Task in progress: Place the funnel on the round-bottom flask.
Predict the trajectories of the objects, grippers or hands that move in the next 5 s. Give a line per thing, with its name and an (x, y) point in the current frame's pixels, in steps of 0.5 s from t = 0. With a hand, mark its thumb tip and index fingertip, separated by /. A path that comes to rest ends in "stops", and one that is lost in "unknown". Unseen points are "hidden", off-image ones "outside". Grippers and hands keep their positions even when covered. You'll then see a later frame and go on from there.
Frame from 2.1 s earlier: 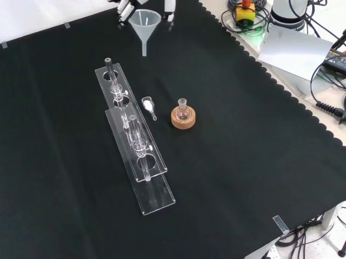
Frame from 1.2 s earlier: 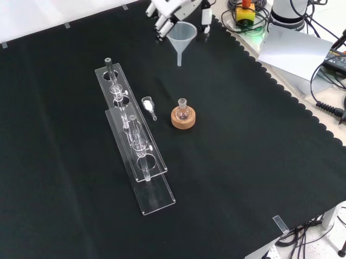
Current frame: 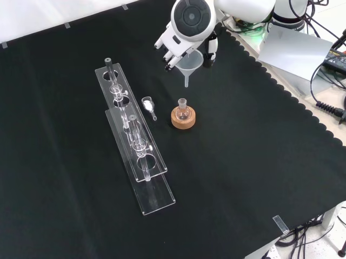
translucent plastic funnel: (188, 64) (189, 68) (189, 72) (189, 75) (188, 77) (187, 79) (186, 81) stops
white five-fingered robot hand: (210, 65)/(168, 70) (211, 69)/(169, 74) (211, 74)/(169, 79) (210, 77)/(169, 82) (210, 78)/(168, 84) (209, 80)/(167, 86) (208, 81)/(167, 88) (205, 83)/(166, 88) (204, 83)/(165, 89) (203, 84)/(164, 89) (202, 83)/(163, 86)

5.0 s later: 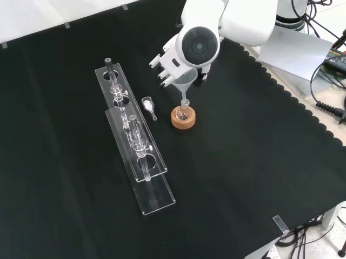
translucent plastic funnel: (183, 81) (184, 81) (185, 82) (185, 83) (185, 85) (184, 86) (184, 87) (185, 88) (185, 89) (182, 94) (182, 94)
white five-fingered robot hand: (202, 83)/(163, 86) (202, 83)/(163, 87) (203, 84)/(164, 87) (203, 84)/(164, 88) (202, 86)/(164, 90) (202, 87)/(164, 92) (202, 88)/(163, 93) (201, 89)/(162, 95) (201, 90)/(161, 97) (201, 91)/(160, 99) (205, 87)/(160, 96)

